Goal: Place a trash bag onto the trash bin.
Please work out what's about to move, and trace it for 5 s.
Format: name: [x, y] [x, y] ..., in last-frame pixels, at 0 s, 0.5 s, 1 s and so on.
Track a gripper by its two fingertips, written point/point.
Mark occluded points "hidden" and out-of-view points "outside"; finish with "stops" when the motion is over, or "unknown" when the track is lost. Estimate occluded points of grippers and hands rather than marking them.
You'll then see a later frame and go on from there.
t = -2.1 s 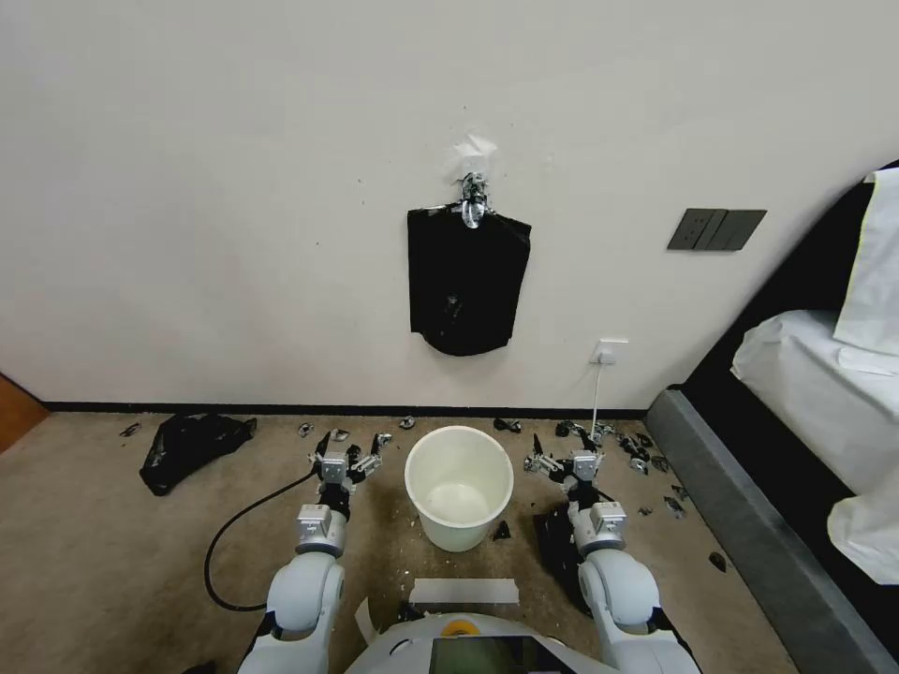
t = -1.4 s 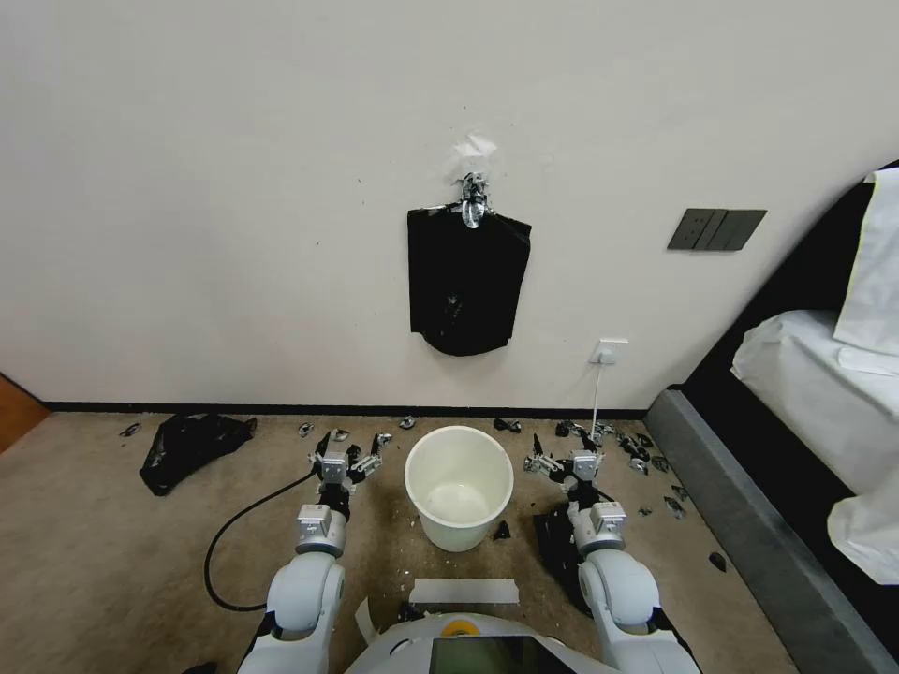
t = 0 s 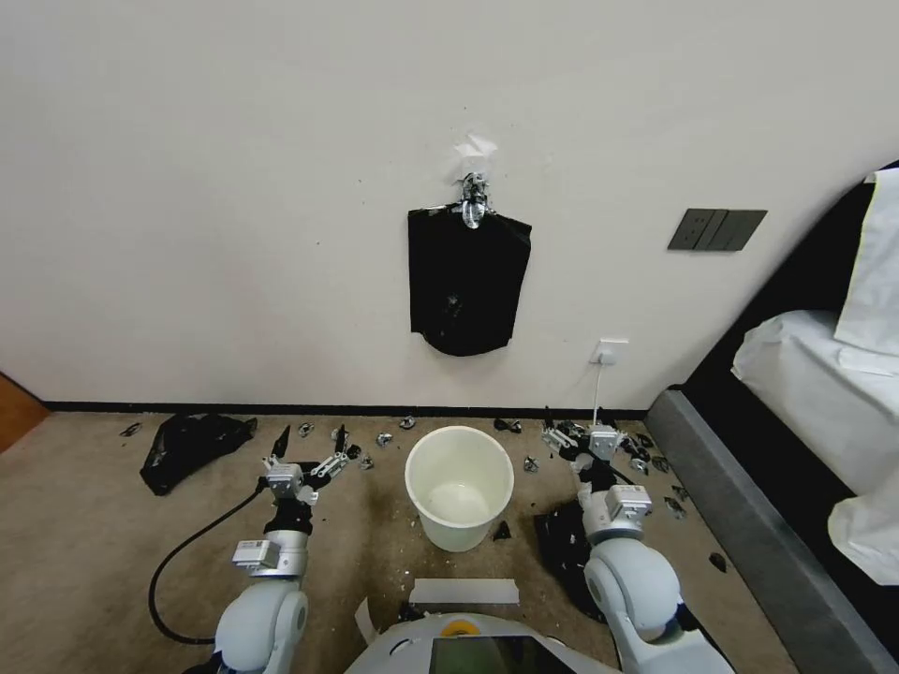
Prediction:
robot's left gripper: [291, 429]/[343, 427] [288, 433]/[340, 430] [278, 440]/[330, 435] [272, 444]/[324, 436] [269, 444]/[321, 436] [262, 446]/[314, 436] [263, 448]/[314, 438] [264, 448]/[315, 438] [268, 449]/[319, 440] stops
robot's right gripper: [599, 407]/[546, 406] [568, 386]/[523, 381] [508, 326]/[486, 301] [482, 266]/[477, 221] [480, 242]/[471, 200] [466, 230]/[457, 186] [470, 217]/[462, 171] [470, 209]/[465, 177] [476, 198]/[476, 192] [469, 197]/[469, 197] [478, 228]/[478, 228]

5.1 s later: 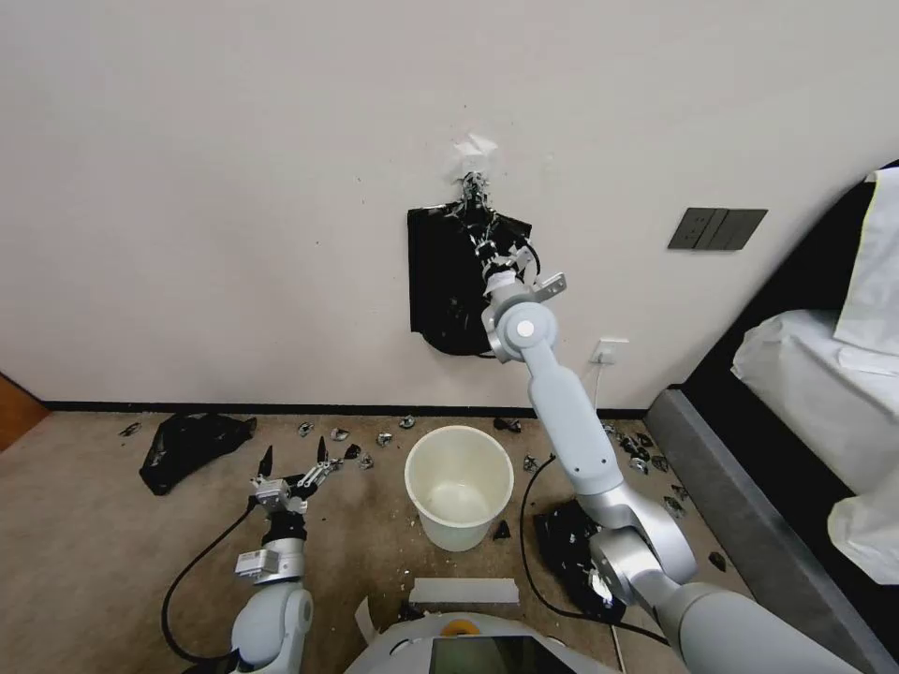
robot's right gripper: [479, 234]/[479, 234] [471, 269]/[471, 268] [469, 290]/[469, 290] [471, 315]/[469, 314] [469, 329]/[469, 329] [466, 320]/[465, 319] [470, 302]/[462, 284] [471, 319]/[458, 291] [466, 299]/[457, 268] [464, 293]/[458, 272] [463, 286]/[462, 281]

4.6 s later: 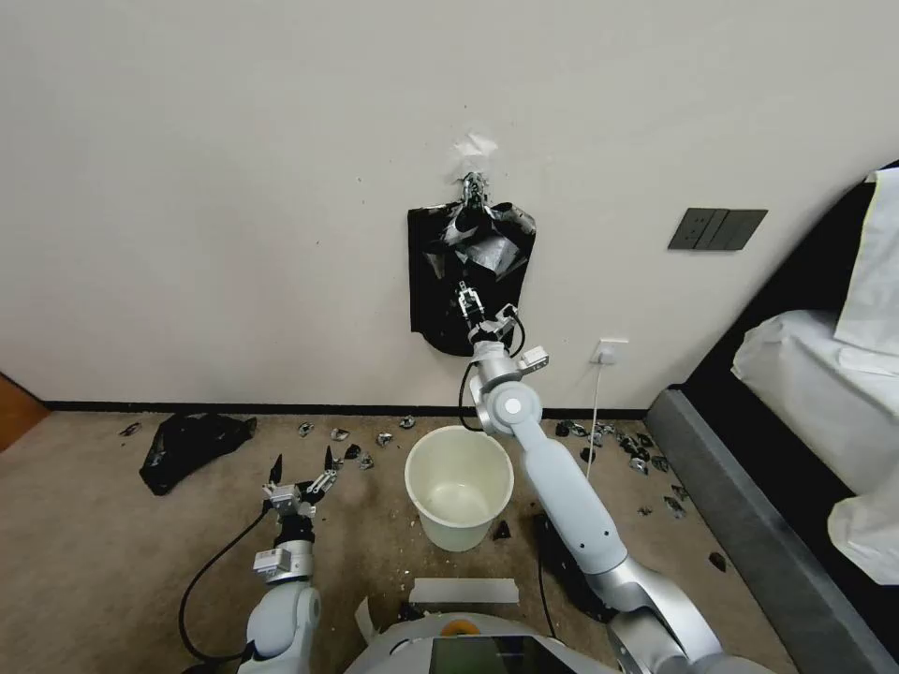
robot's left gripper: [282, 457]/[329, 448] [285, 455]/[331, 447] [288, 455]/[333, 447] [288, 454]/[333, 445] [287, 454]/[333, 445] [287, 451]/[333, 442] [289, 451]/[334, 442] [299, 440]/[346, 435] [356, 372]/[405, 387] [398, 325]/[441, 348] [434, 304]/[464, 325]
robot's right gripper: [464, 291]/[458, 273] [463, 285]/[463, 283] [464, 300]/[464, 300] [471, 327]/[471, 327] [469, 346]/[469, 346] [476, 374]/[476, 374] [474, 399]/[474, 399] [472, 386]/[472, 386] [465, 377]/[465, 377] stops

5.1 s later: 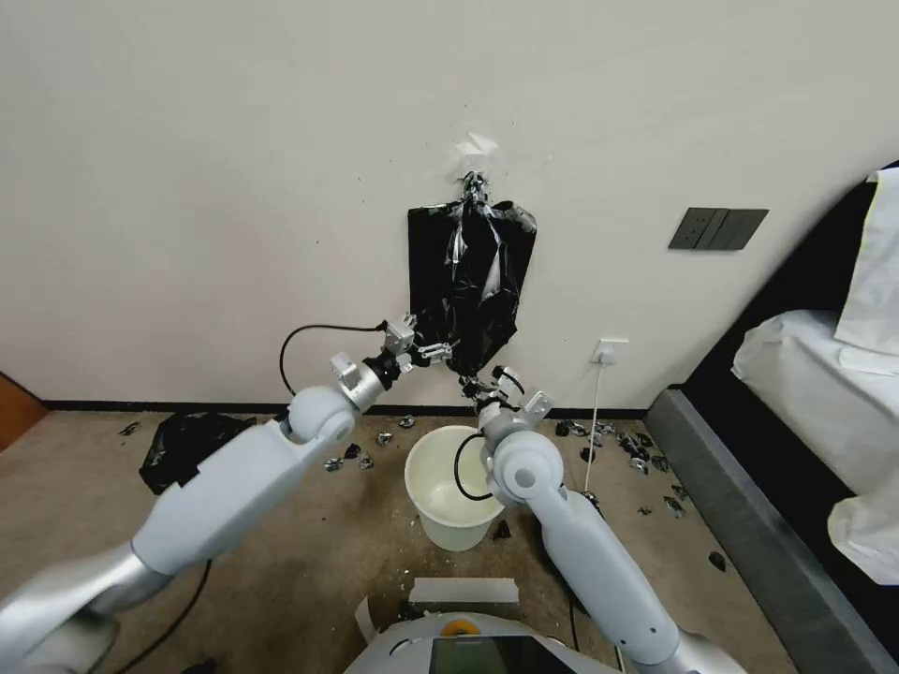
robot's left gripper: [439, 305]/[467, 328] [455, 306]/[476, 333] [461, 301]/[477, 324] [457, 306]/[471, 327] [459, 309]/[471, 331] [453, 308]/[467, 328] [457, 310]/[463, 319] [461, 306]/[461, 306] [469, 289]/[469, 290] [468, 305]/[468, 306] [468, 303]/[468, 303]
robot's right gripper: [468, 372]/[468, 372] [472, 369]/[471, 369] [474, 367]/[473, 367] [474, 366]/[474, 366] [473, 365]/[473, 365] [476, 363]/[476, 363] [480, 363]/[480, 363] [481, 363]/[481, 362] [481, 359]/[480, 358] [491, 362]/[477, 354] [523, 361]/[485, 346]

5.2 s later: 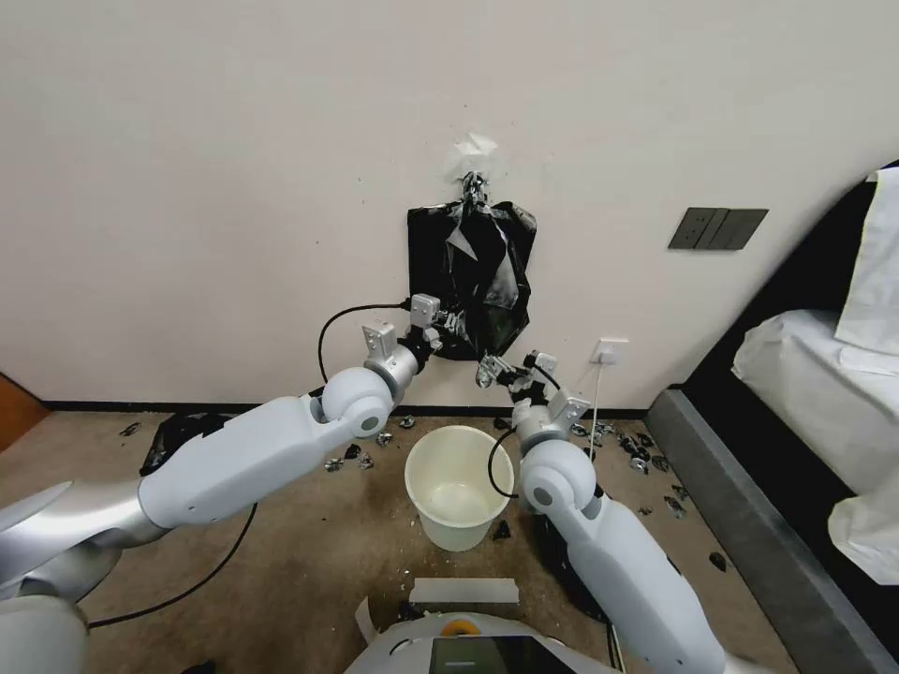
black plastic trash bag: [476, 284] [476, 284] [476, 285] [476, 285] [476, 285] [475, 286] [475, 289] [471, 304] [464, 326] [461, 354] [463, 385]
robot's left gripper: [467, 303]/[467, 303] [470, 303]/[470, 303] [472, 304]/[472, 304] [471, 305]/[472, 305] [471, 302]/[471, 302] [460, 296]/[460, 296] [437, 294]/[437, 294] [408, 294]/[408, 294] [392, 298]/[392, 298] [399, 320]/[399, 321] [412, 338]/[412, 338]
robot's right gripper: [530, 352]/[488, 339] [529, 334]/[484, 330] [525, 322]/[479, 325] [512, 318]/[487, 320] [500, 317]/[496, 318] [505, 306]/[502, 306] [528, 300]/[525, 298] [537, 305]/[534, 303] [543, 310]/[540, 308] [549, 326]/[545, 324] [543, 352]/[539, 351]

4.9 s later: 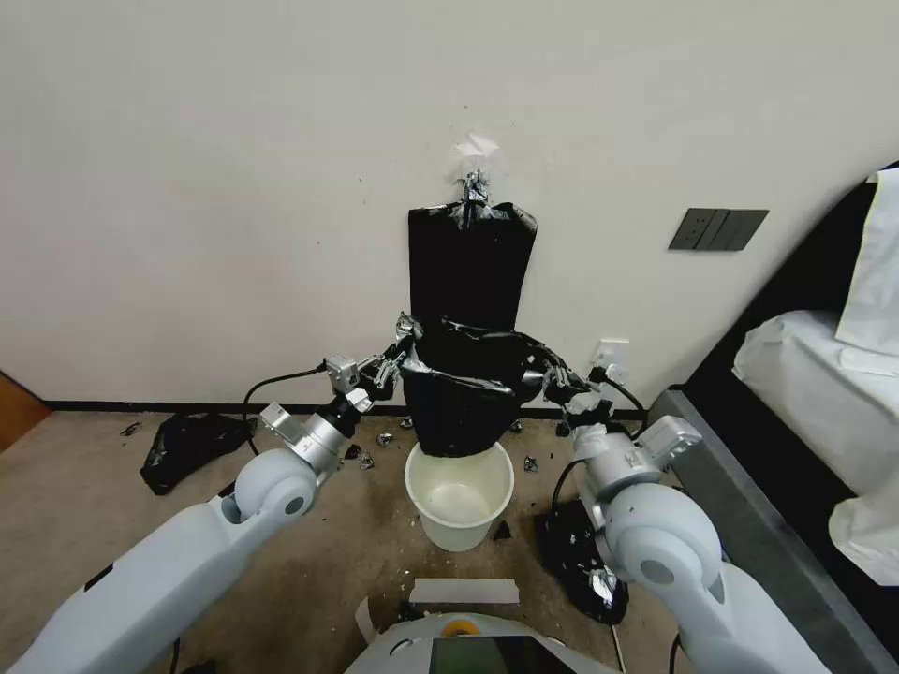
black plastic trash bag: [465, 383] [457, 393] [452, 395] [456, 405] [455, 419] [455, 427] [456, 430] [458, 433] [459, 442] [457, 447] [457, 453]
robot's left gripper: [412, 338]/[412, 339] [412, 340]/[412, 340] [415, 348]/[415, 348] [427, 362]/[427, 362] [419, 365]/[419, 365] [418, 366]/[418, 366] [424, 377]/[424, 377] [435, 397]/[435, 398] [450, 423]/[450, 423] [454, 430]/[454, 430] [457, 441]/[457, 441]
robot's right gripper: [546, 349]/[543, 348] [518, 374]/[515, 373] [507, 389]/[504, 388] [513, 391]/[510, 390] [472, 407]/[468, 405] [462, 407]/[459, 406] [473, 420]/[471, 419] [494, 427]/[491, 426] [511, 423]/[508, 422] [497, 435]/[493, 434] [480, 446]/[476, 445]

